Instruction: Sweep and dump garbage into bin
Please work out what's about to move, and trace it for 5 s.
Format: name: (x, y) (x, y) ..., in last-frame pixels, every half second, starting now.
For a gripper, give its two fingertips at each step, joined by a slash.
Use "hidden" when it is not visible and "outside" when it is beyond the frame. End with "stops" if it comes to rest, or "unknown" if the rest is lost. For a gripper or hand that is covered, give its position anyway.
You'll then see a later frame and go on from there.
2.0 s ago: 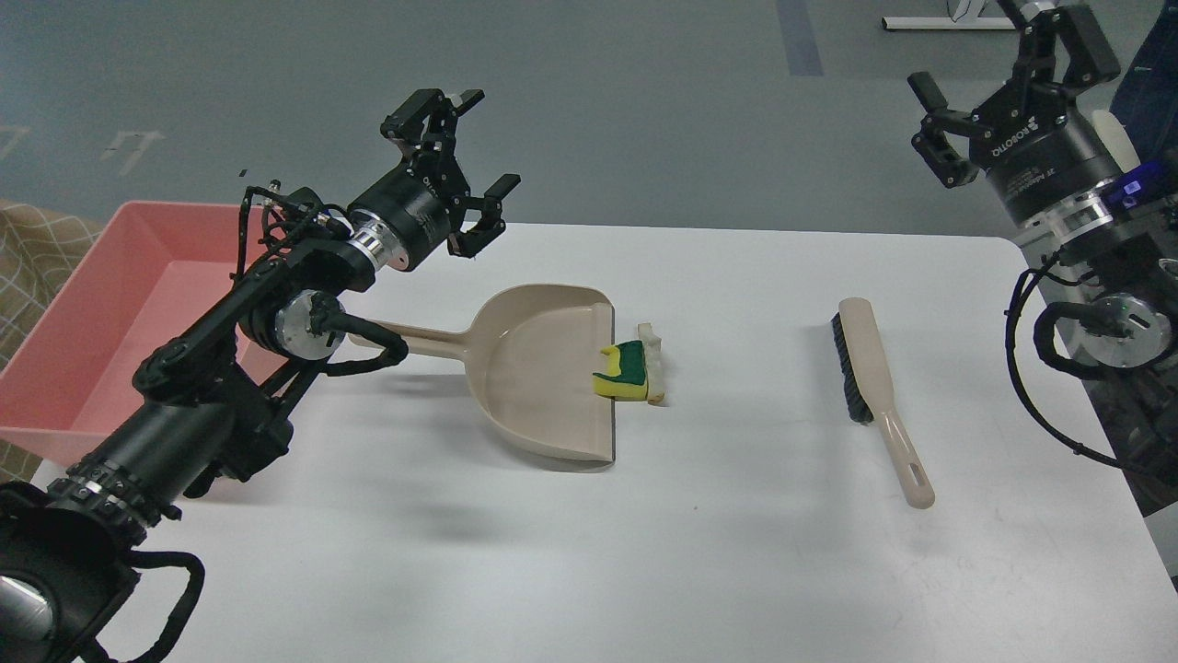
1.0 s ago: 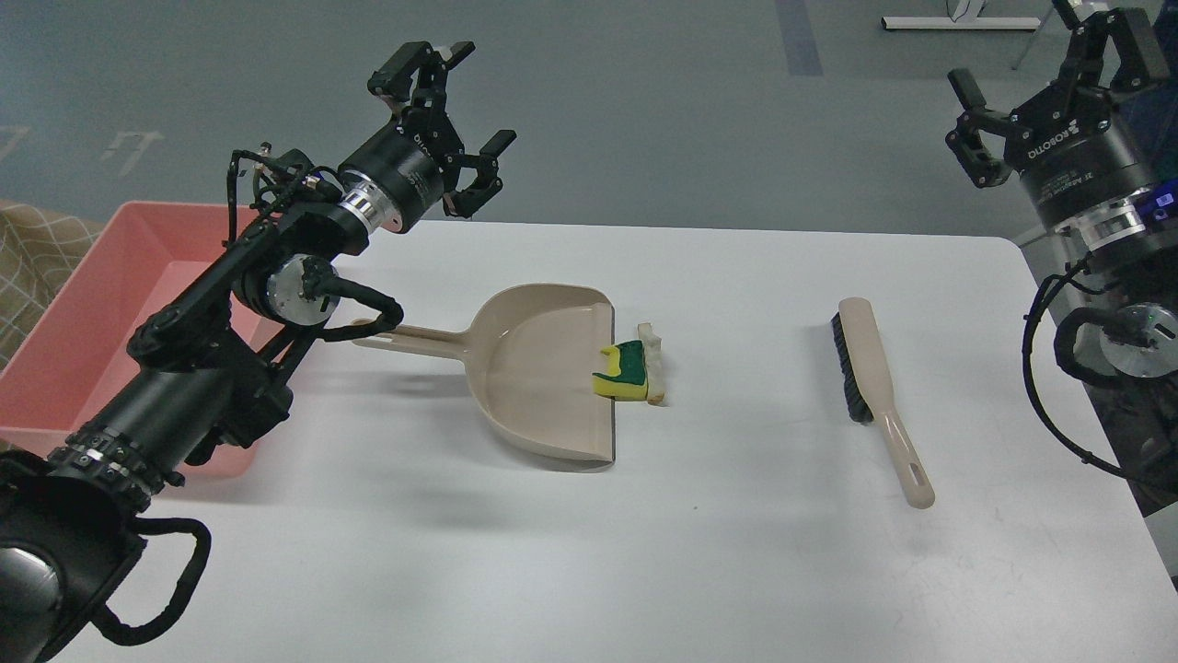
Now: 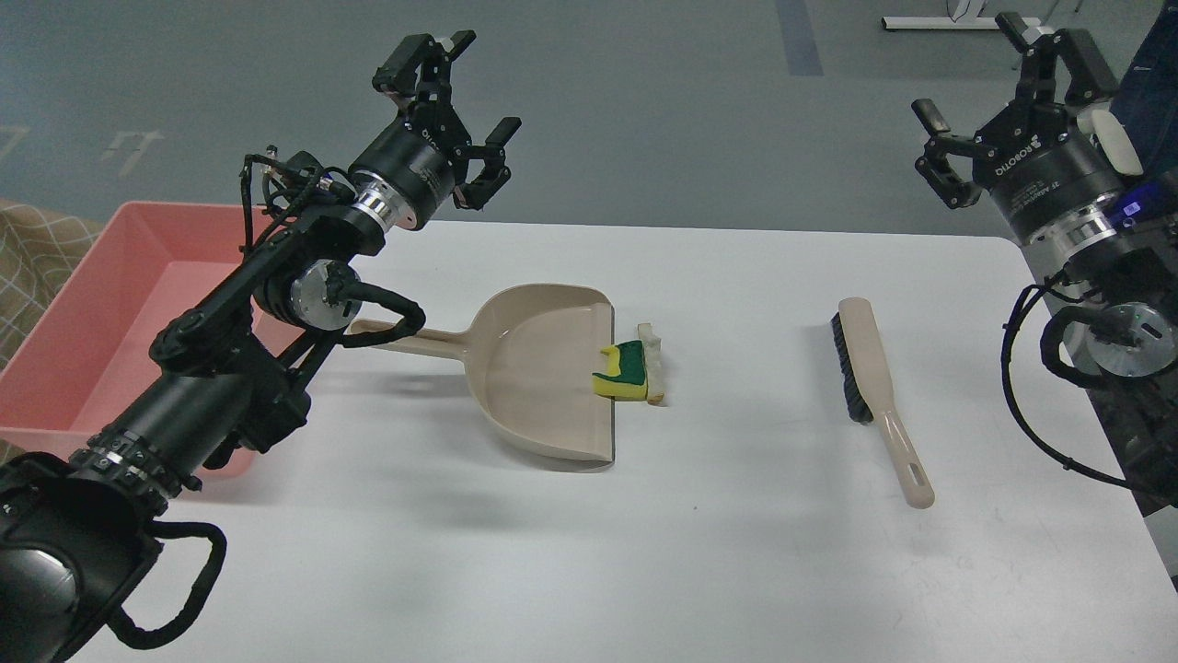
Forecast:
robot's left gripper: (468, 37)/(512, 117) (453, 12)/(514, 92) (442, 15)/(503, 95) (430, 27)/(473, 113) (408, 130)/(407, 192) (401, 256)/(371, 287) (410, 295)/(385, 335) (402, 315)/(379, 357) (392, 324)/(371, 369) stops

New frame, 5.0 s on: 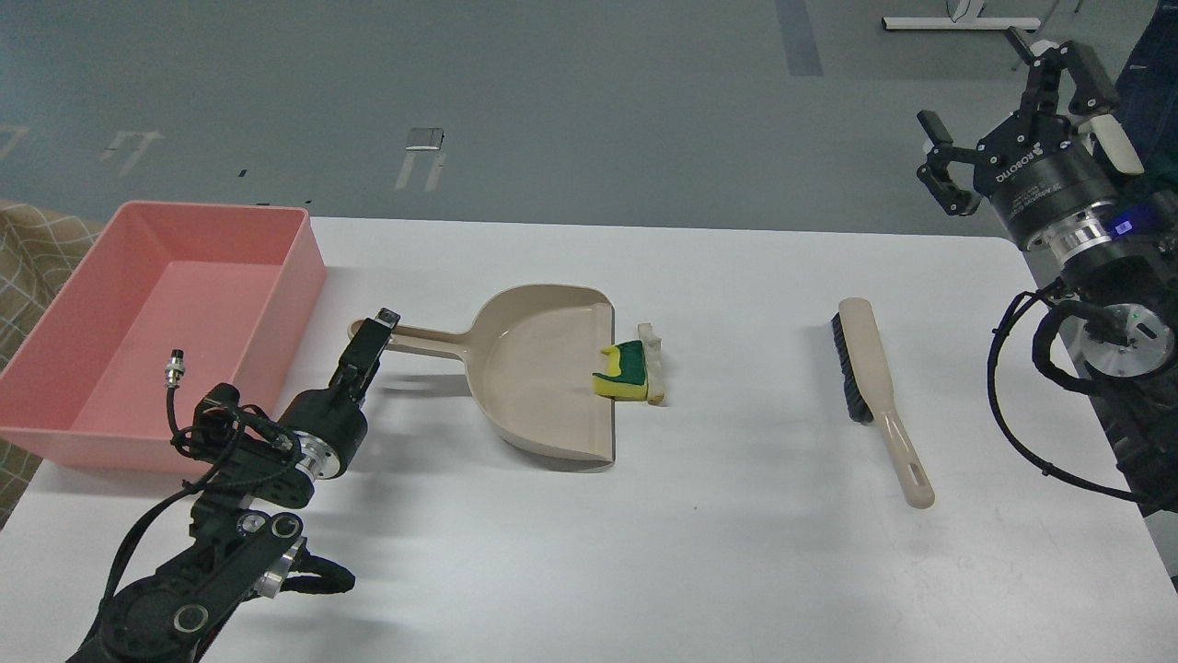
robot's left gripper: (392, 316)/(373, 363) (394, 308)/(382, 340) (391, 322)/(391, 322) (381, 308)/(381, 308) (371, 299)/(371, 299) (370, 292)/(370, 292) stops
robot's right gripper: (1018, 31)/(932, 108) (1016, 33)/(930, 110) (1015, 34)/(929, 110) (1020, 28)/(933, 106) (1010, 41)/(946, 128) (1011, 199)/(1032, 259) (1016, 376)/(1075, 409) (926, 421)/(982, 447) (891, 433)/(940, 455) (885, 451)/(922, 467) (873, 454)/(906, 468)

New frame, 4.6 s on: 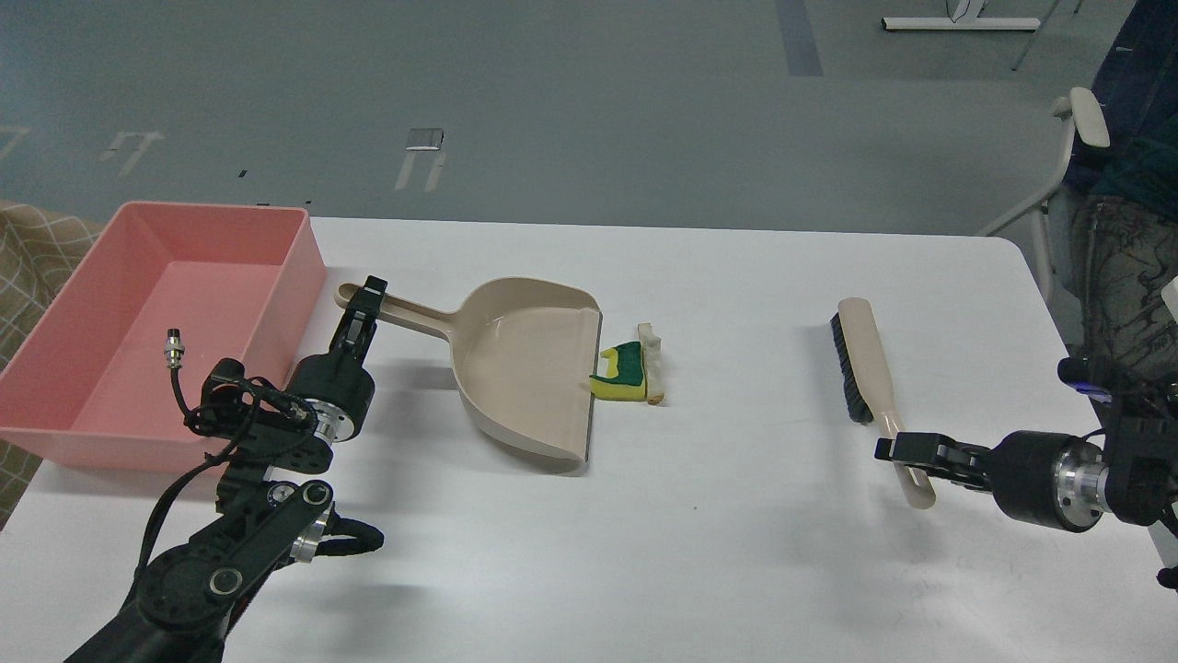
beige dustpan: (510, 359) (510, 359) (510, 359) (509, 360) (508, 361) (508, 361) (507, 355) (497, 324) (339, 223) (181, 203) (72, 255)
beige hand brush: (874, 387) (866, 388) (857, 390) (806, 385) (701, 384) (594, 385) (571, 348) (728, 276) (799, 329) (797, 350) (793, 354)
yellow-green sponge piece: (620, 372) (620, 372) (620, 372) (620, 372) (608, 374) (552, 384) (497, 386) (494, 356) (343, 256) (185, 239) (108, 311)
bread slice piece: (652, 365) (652, 365) (652, 365) (652, 365) (635, 365) (576, 366) (541, 357) (535, 328) (383, 223) (227, 201) (144, 270)
robot's left gripper: (376, 289)/(376, 289) (375, 288)/(375, 288) (375, 288)/(375, 288) (374, 290)/(374, 290) (373, 289)/(373, 289) (373, 289)/(373, 289) (373, 287)/(373, 287) (350, 287)/(350, 287) (214, 170)/(214, 170) outside outside
robot's right gripper: (878, 452)/(914, 468) (868, 456)/(896, 467) (873, 468)/(876, 469) (845, 462)/(845, 462) (730, 460)/(730, 460) (607, 479)/(607, 479) (574, 435)/(574, 435) (758, 354)/(758, 354) (826, 410)/(826, 410) (810, 423)/(810, 423) (803, 427)/(803, 427)

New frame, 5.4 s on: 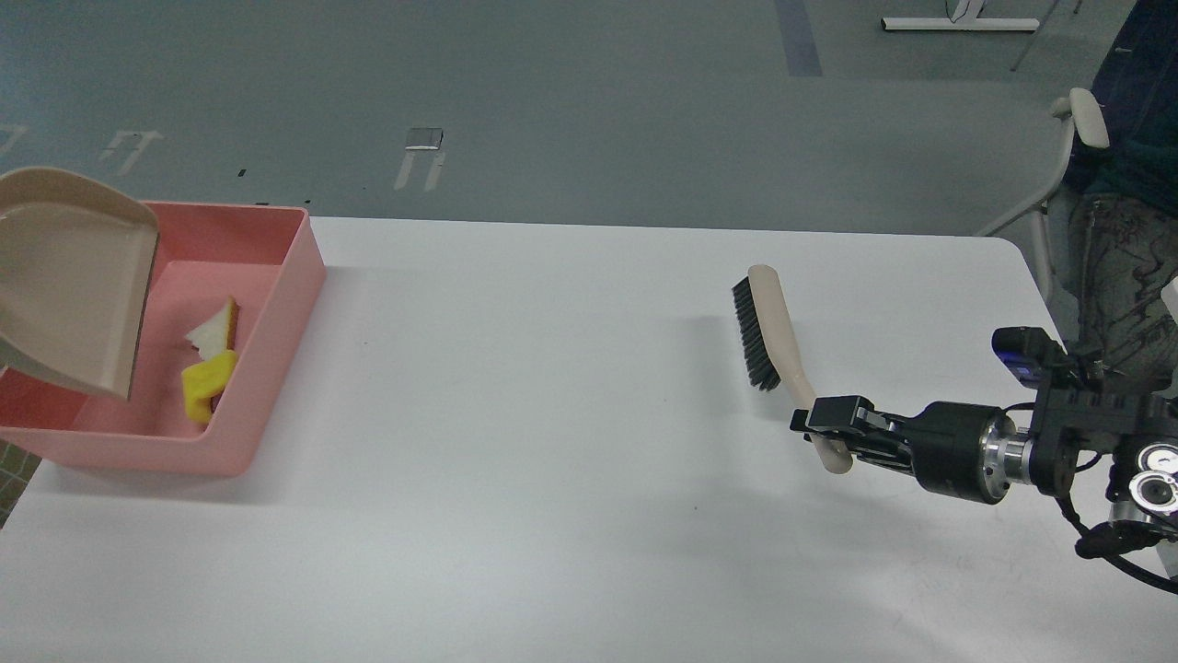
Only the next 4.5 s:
beige dustpan: (44, 271) (76, 126) (319, 124) (523, 265) (539, 336) (547, 343) (547, 354) stops
beige hand brush: (784, 354) (787, 349) (806, 352) (832, 358) (828, 361) (823, 367) (828, 378) (828, 390) stops
robot's left gripper: outside outside (178, 30)/(178, 30) (386, 190)/(386, 190) (412, 256)/(412, 256) (430, 258)/(411, 305) (446, 305)/(426, 351) (446, 317)/(427, 363) (427, 336)/(408, 380) (359, 272)/(365, 326)
robot's right gripper: (797, 427)/(797, 427) (799, 422)/(799, 422) (828, 424)/(828, 425) (846, 431)/(847, 431) (843, 433)/(844, 434) (839, 441)/(840, 441) (843, 444)/(851, 450) (840, 441)/(874, 467) (886, 423)/(937, 460) (1009, 214)/(1024, 281)

